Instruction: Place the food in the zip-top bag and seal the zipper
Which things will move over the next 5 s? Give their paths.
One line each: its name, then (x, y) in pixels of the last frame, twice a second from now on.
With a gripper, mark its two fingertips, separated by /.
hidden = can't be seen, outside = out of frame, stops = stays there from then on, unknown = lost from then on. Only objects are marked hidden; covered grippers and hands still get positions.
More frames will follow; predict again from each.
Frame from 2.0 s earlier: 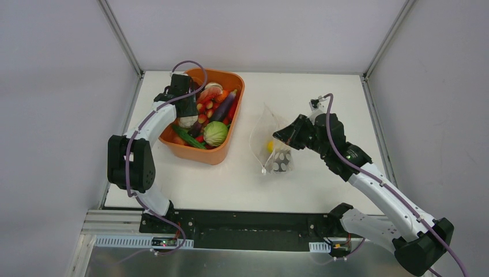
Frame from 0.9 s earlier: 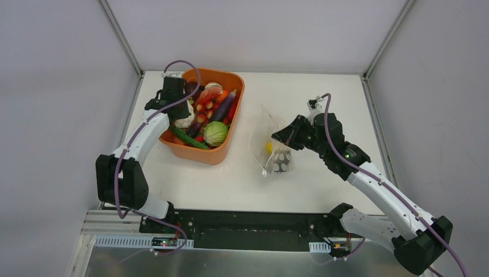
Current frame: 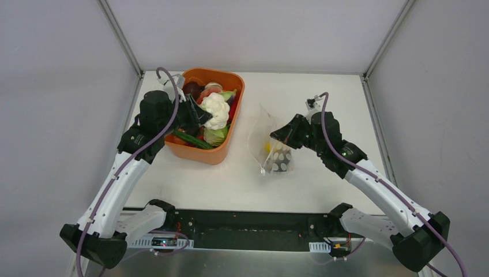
white cauliflower: (215, 111) (240, 116) (258, 125) (258, 130) (260, 131) (261, 130) (263, 134) (268, 145) (271, 148) (274, 148) (277, 148)
robot's left gripper: (208, 115)/(211, 114) (234, 120)/(236, 120) (249, 129)/(251, 128) (250, 135)/(252, 135) (255, 134)/(257, 135) (254, 135)/(257, 135) (259, 130)/(266, 131) (255, 123)/(272, 128) (231, 123)/(253, 128) (242, 137)/(253, 139) (252, 135)/(252, 135)
robot's right gripper: (272, 134)/(272, 134) (273, 131)/(273, 131) (275, 130)/(275, 130) (275, 128)/(275, 128) (271, 128)/(271, 128) (269, 128)/(269, 128) (270, 126)/(270, 126) (279, 127)/(279, 127) stops

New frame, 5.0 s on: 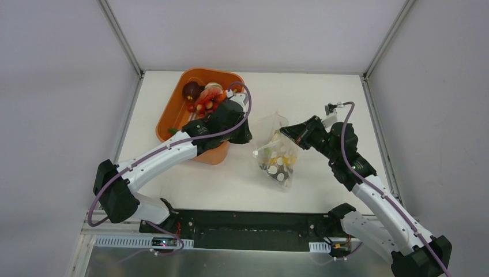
dark red round fruit: (192, 90) (192, 90) (192, 90) (192, 90) (192, 90) hidden hidden hidden (190, 90) hidden (190, 100)
robot's left gripper: (252, 136)/(252, 136) (254, 122)/(254, 122) (259, 129)/(259, 129) (246, 130)/(255, 131) (224, 127)/(245, 131) (198, 89)/(223, 93) (206, 82)/(226, 89) (210, 89)/(226, 95) (213, 87)/(217, 89) (208, 86)/(211, 87) (198, 70)/(201, 70)
robot's right gripper: (281, 128)/(281, 128) (290, 125)/(290, 125) (282, 128)/(282, 128) (278, 128)/(278, 128) (276, 130)/(276, 130) (274, 132)/(274, 132) stops

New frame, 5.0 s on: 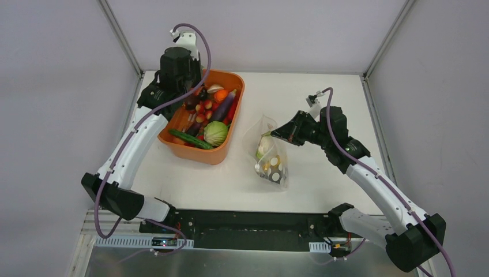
watermelon slice: hidden (235, 115) (246, 129) (256, 143) (263, 153) stops
robot's left gripper: (198, 71)/(201, 71) (225, 107)/(227, 106) (245, 125)/(246, 124) (258, 138)/(260, 137) (251, 137)/(265, 135) (218, 129)/(240, 131) (176, 109)/(199, 103) (177, 104)/(197, 95) (179, 104)/(195, 92) (182, 103)/(193, 95) (180, 106)/(190, 99)

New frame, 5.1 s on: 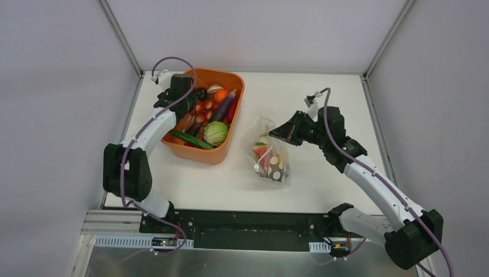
white cauliflower: (267, 145) (267, 145) (267, 145) (268, 146) (272, 144) (275, 144) (273, 143) (273, 143) (278, 137) (277, 143) (274, 144)
clear zip-top bag with dots: (267, 152) (267, 152) (267, 152) (269, 152) (275, 151) (279, 151) (277, 150) (276, 150) (274, 145) (276, 150) (274, 151)
watermelon slice: (262, 154) (262, 154) (262, 154) (263, 154) (265, 153) (267, 152) (267, 153) (267, 153) (270, 142) (268, 150) (264, 151)
dark red round fruit: hidden (200, 99) (240, 120) (265, 133) (273, 144) (278, 152) (279, 155) (280, 157) (273, 154) (279, 159) (277, 160)
robot's left gripper: (178, 105)/(188, 97) (190, 102)/(201, 95) (239, 126)/(249, 124) (256, 132)/(267, 131) (264, 141)/(276, 141) (265, 141)/(282, 143) (240, 140)/(257, 143) (252, 151)/(253, 151) (266, 129)/(266, 129) (244, 140)/(255, 141) (222, 118)/(245, 121)
robot's right gripper: (270, 132)/(270, 132) (270, 132)/(270, 132) (270, 132)/(270, 132) (272, 132)/(272, 132) (277, 130)/(277, 130) (281, 129)/(281, 129) (280, 130)/(280, 130) (278, 132)/(278, 132) (289, 127)/(289, 127) (280, 131)/(280, 131) (277, 132)/(277, 132)

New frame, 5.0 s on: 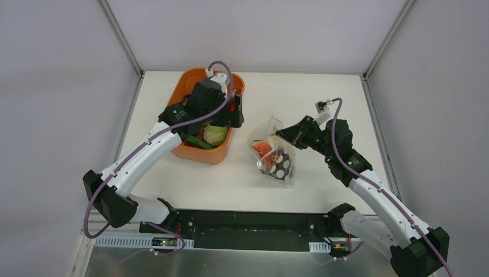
cream mushroom: hidden hidden hidden hidden hidden hidden (207, 79) (229, 106) (252, 128) (261, 137) (264, 153)
robot's left gripper: (220, 115)/(242, 118) (202, 84)/(222, 94) (206, 77)/(222, 91) (213, 81)/(223, 91) (213, 83)/(221, 90) (214, 90)/(216, 91) (204, 77)/(207, 78) (223, 104)/(225, 105) (246, 127)/(249, 127) (257, 133)/(259, 134) (259, 139)/(270, 144)

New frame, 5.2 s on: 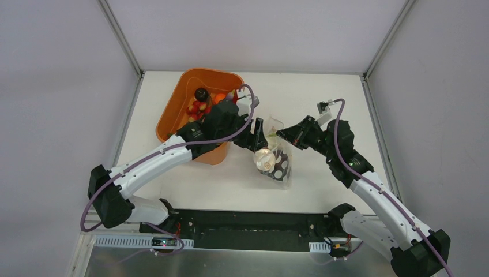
long purple eggplant: (222, 108) hidden (222, 108) (222, 108) (221, 110) (215, 114) (206, 116) (200, 120) (215, 117) (240, 115) (254, 117)
robot's left gripper: (255, 137)/(268, 143) (217, 116)/(238, 124) (200, 120)/(221, 122) (206, 98)/(226, 98) (217, 111)/(230, 111) (214, 117)/(222, 118) (201, 112)/(210, 113) (197, 121)/(206, 121) (207, 118)/(216, 117) (240, 117)/(246, 117) (257, 125)/(263, 123)

